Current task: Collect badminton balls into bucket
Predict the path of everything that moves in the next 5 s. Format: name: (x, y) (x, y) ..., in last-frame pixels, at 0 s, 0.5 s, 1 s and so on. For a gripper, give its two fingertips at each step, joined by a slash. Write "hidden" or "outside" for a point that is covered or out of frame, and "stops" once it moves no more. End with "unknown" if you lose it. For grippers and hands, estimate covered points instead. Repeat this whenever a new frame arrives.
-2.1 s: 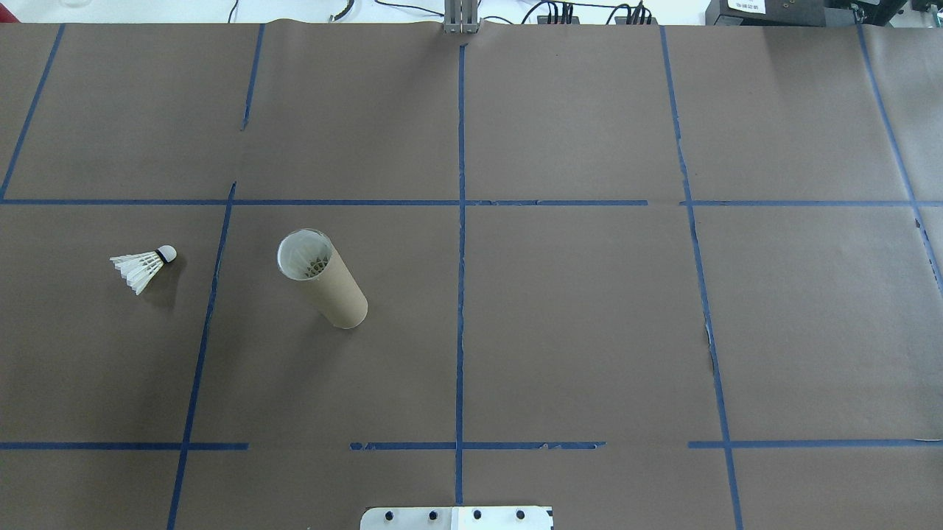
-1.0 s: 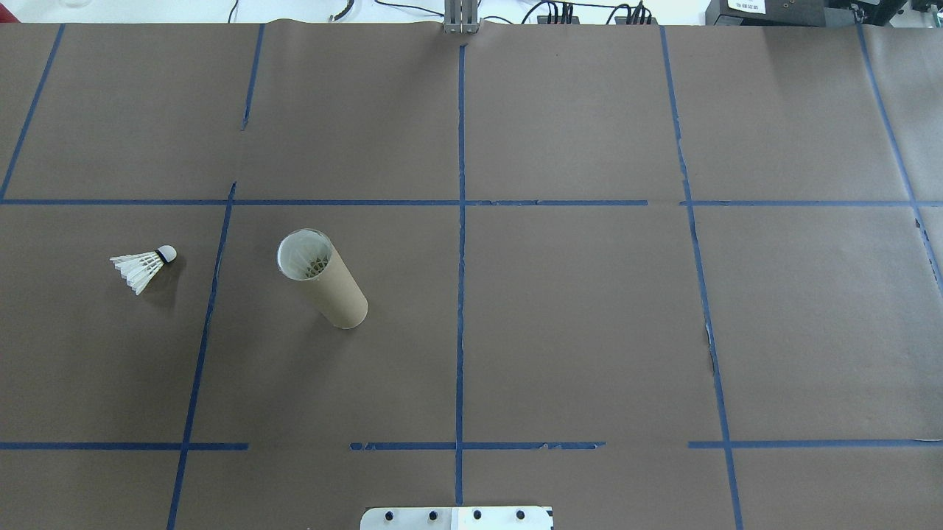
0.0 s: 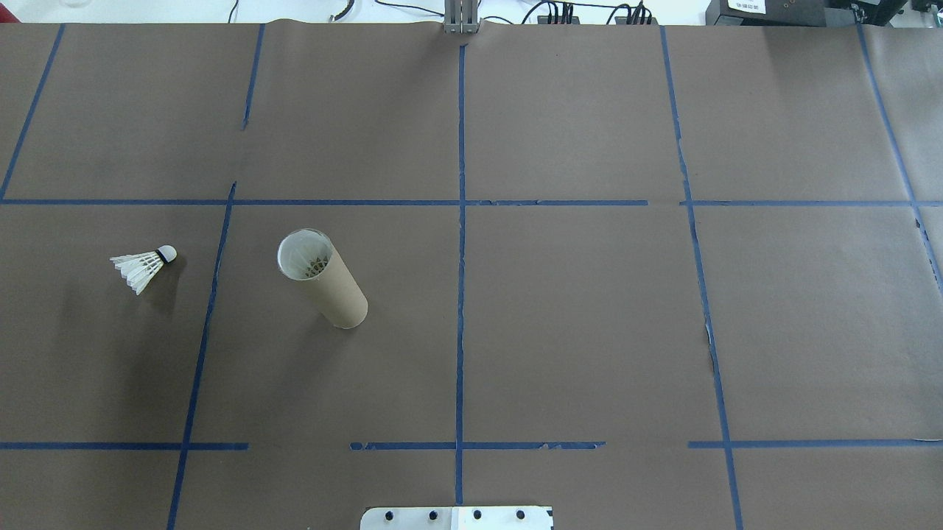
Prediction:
white feather shuttlecock: (143, 268) (143, 268) (143, 268) (143, 268) (143, 268) (144, 267) (146, 264) (152, 269) (164, 285) (162, 288) (183, 257)
black two-finger gripper: outside outside (23, 220)/(3, 262) (85, 228)/(63, 270) (131, 229)/(112, 273) (142, 239)/(127, 270) (145, 249)/(139, 261) (152, 260)/(149, 265) (167, 275)/(164, 279) (174, 276)/(170, 279) (203, 245)/(197, 247)

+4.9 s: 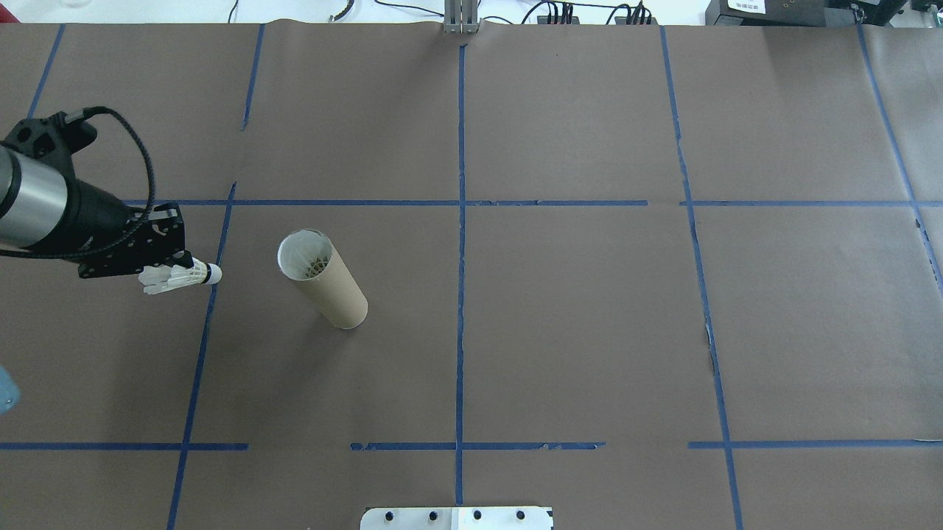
white feather shuttlecock: (177, 274) (195, 224) (202, 218) (250, 224) (289, 237) hidden (304, 252) stops
black two-finger gripper: (193, 262)/(187, 265) (224, 212)/(217, 214) (237, 207)/(229, 207) (276, 215)/(269, 215) (306, 227)/(299, 227) (323, 223)/(305, 224) (332, 217)/(280, 220) (305, 179)/(220, 186) (169, 115)/(77, 109) outside outside

